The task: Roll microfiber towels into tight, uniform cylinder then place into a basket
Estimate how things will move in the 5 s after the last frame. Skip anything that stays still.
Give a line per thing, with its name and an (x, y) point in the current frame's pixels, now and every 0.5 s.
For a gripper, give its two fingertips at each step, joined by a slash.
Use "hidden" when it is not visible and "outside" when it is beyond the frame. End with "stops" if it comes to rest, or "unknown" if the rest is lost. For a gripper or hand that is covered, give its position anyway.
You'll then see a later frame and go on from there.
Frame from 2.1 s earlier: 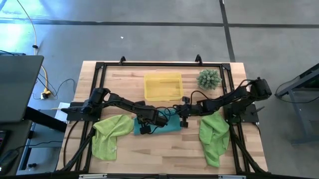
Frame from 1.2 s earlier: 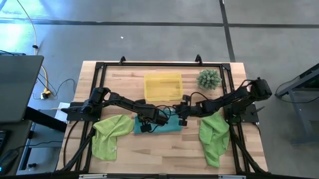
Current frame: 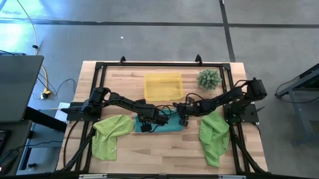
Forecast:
robot's left gripper: (141, 115)/(141, 115) (142, 115)/(142, 115) (141, 118)/(141, 118) (141, 119)/(141, 119) (141, 119)/(141, 119) (141, 118)/(141, 118) (141, 114)/(141, 114) (141, 114)/(141, 114) (141, 113)/(142, 114) (140, 115)/(141, 118) (144, 123)/(145, 125)
robot's right gripper: (179, 114)/(180, 110) (179, 114)/(180, 112) (178, 114)/(179, 110) (175, 114)/(176, 110) (175, 112)/(176, 110) (176, 111)/(176, 111) (177, 110)/(177, 110) (177, 109)/(178, 105) (176, 117)/(177, 113) (176, 117)/(177, 113) (175, 108)/(176, 105)

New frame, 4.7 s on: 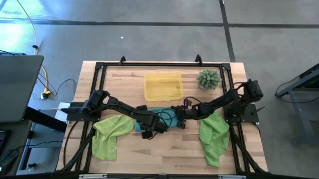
teal microfiber towel: (158, 119) (158, 115) (158, 115) (161, 119) (165, 122) (170, 121) (174, 120) stops
robot's left gripper: (143, 120)/(144, 123) (144, 123)/(145, 126) (146, 121)/(146, 124) (148, 128)/(149, 130) (156, 136)/(156, 139) (144, 137)/(143, 139) (144, 140)/(143, 142) (142, 130)/(142, 132) (157, 130)/(157, 130) (162, 129)/(162, 129) (162, 136)/(162, 136)
robot's right gripper: (176, 115)/(177, 111) (174, 113)/(175, 109) (177, 115)/(178, 112) (181, 111)/(182, 107) (172, 116)/(173, 112) (175, 122)/(176, 119) (183, 118)/(184, 114) (183, 124)/(183, 120) (172, 128)/(172, 124) (171, 126)/(171, 122) (170, 125)/(171, 122)

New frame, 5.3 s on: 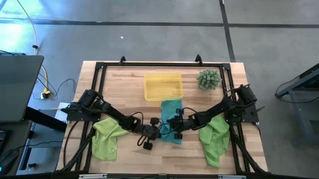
robot's left gripper: (161, 138)/(161, 138) (158, 147)/(158, 147) (161, 131)/(161, 131) (162, 136)/(162, 136) (162, 130)/(162, 130) (162, 139)/(162, 139) (161, 138)/(161, 138) (161, 129)/(161, 129) (163, 135)/(163, 135) (163, 132)/(163, 132) (159, 143)/(159, 143)

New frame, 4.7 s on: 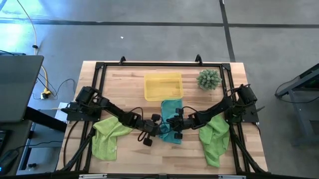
robot's left gripper: (162, 134)/(162, 134) (157, 143)/(157, 143) (159, 140)/(159, 141) (160, 136)/(159, 141) (161, 137)/(160, 141) (161, 136)/(160, 140) (161, 138)/(161, 139) (158, 144)/(158, 144) (160, 142)/(159, 145) (168, 128)/(168, 132) (167, 124)/(168, 126)
robot's right gripper: (170, 125)/(171, 122) (170, 125)/(171, 122) (170, 125)/(171, 122) (170, 125)/(171, 122) (170, 125)/(171, 122) (170, 125)/(171, 122) (170, 125)/(170, 122) (170, 126)/(171, 122) (171, 126)/(171, 122) (174, 133)/(174, 130) (177, 139)/(177, 136)

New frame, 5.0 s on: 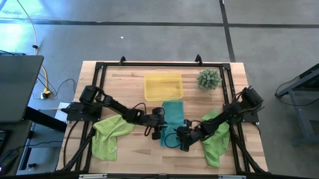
robot's left gripper: (167, 124)/(168, 126) (167, 123)/(167, 126) (169, 135)/(169, 138) (169, 138)/(169, 141) (172, 142)/(172, 145) (168, 148)/(167, 152) (167, 142)/(164, 147) (168, 141)/(167, 147) (166, 147)/(164, 152) (166, 141)/(163, 145) (167, 143)/(164, 147)
robot's right gripper: (177, 139)/(177, 136) (179, 143)/(179, 139) (181, 134)/(181, 130) (181, 129)/(181, 126) (181, 131)/(181, 127) (190, 139)/(189, 135) (190, 141)/(188, 135) (194, 151)/(191, 145) stops

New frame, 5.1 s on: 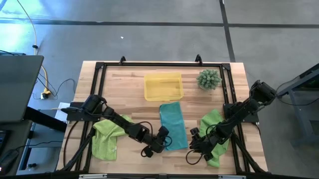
teal microfiber towel: (173, 126) (174, 126) (174, 126) (173, 129) (171, 132) (170, 134) (169, 136) (169, 138) stops
robot's left gripper: (167, 142)/(165, 146) (169, 145)/(165, 148) (166, 147)/(166, 148) (164, 150)/(164, 151) (162, 154)/(162, 154) (161, 154)/(161, 155) (161, 156)/(160, 159) (164, 154)/(161, 159) (164, 157)/(160, 162) (162, 154)/(159, 158) (162, 156)/(161, 158)
robot's right gripper: (193, 152)/(190, 146) (193, 152)/(190, 146) (193, 152)/(190, 146) (193, 151)/(189, 145) (190, 154)/(188, 147) (187, 154)/(185, 147) (188, 154)/(185, 147) (189, 155)/(185, 149) (186, 155)/(181, 150) (186, 158)/(182, 153) (183, 159)/(179, 155)

